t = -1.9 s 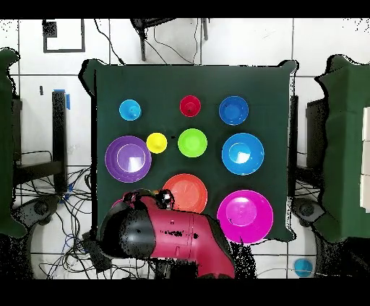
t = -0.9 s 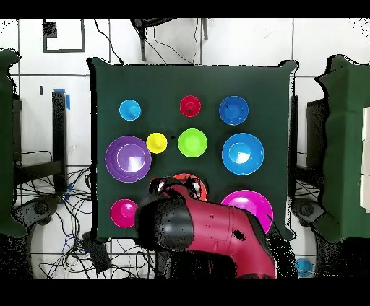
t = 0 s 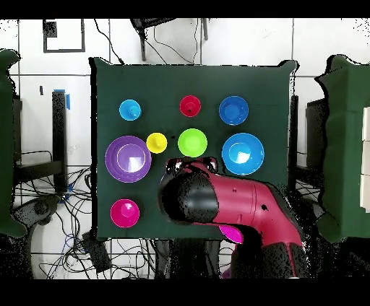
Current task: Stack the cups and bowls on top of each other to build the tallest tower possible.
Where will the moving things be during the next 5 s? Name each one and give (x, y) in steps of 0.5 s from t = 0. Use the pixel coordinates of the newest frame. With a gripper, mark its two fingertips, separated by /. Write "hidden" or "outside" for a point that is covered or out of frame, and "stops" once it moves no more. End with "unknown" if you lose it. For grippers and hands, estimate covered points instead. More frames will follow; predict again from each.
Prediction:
gripper: (188, 157)/(202, 157) (193, 146)/(208, 145) (201, 137)/(215, 136) (205, 129)/(219, 128) (207, 125)/(221, 123) (211, 120)/(224, 118) (211, 113)/(225, 111) (214, 107)/(227, 106) (216, 102)/(229, 101) (220, 103)/(233, 101) (223, 105)/(235, 102)

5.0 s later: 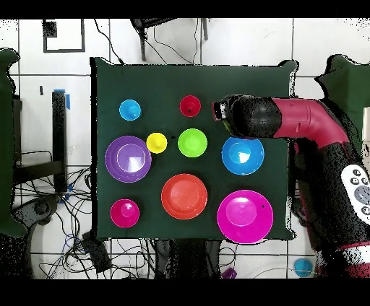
gripper: (222, 105)/(235, 102) (224, 111)/(237, 108) (226, 119)/(238, 116) (229, 120)/(242, 117) (232, 121)/(244, 118) (234, 123)/(246, 119) (233, 127)/(245, 123) (228, 132)/(239, 127) (225, 134)/(235, 129) (220, 136)/(230, 130) (218, 139)/(228, 133)

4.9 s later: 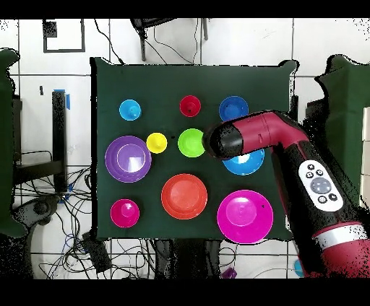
gripper: (218, 138)/(228, 132) (221, 140)/(231, 134) (225, 147)/(235, 141) (228, 153)/(237, 147) (235, 158)/(244, 153) (239, 162)/(249, 156) (244, 165)/(254, 159) (247, 167)/(257, 161) (247, 170)/(256, 164) (242, 173)/(251, 167) (235, 168)/(244, 162)

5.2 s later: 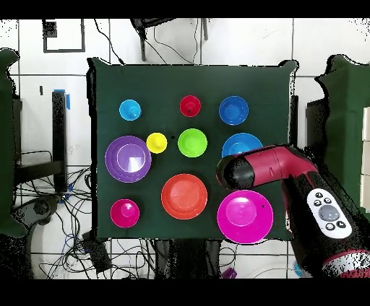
gripper: (233, 165)/(242, 160) (228, 162)/(238, 156) (227, 161)/(237, 156) (227, 161)/(236, 155) (224, 162)/(233, 155) (224, 167)/(233, 161) (227, 169)/(235, 162) (229, 171)/(236, 164) (226, 173)/(233, 166) (224, 176)/(231, 168) (231, 175)/(231, 175)

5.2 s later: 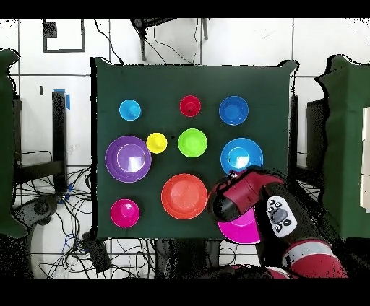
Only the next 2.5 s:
light blue bowl: (242, 159) (247, 162) (252, 160) (249, 150) (238, 140) (225, 134)
gripper: (232, 177)/(232, 177) (235, 179)/(235, 179) (236, 176)/(236, 176) (229, 159)/(229, 159) (209, 153)/(209, 153) (204, 146)/(204, 146)

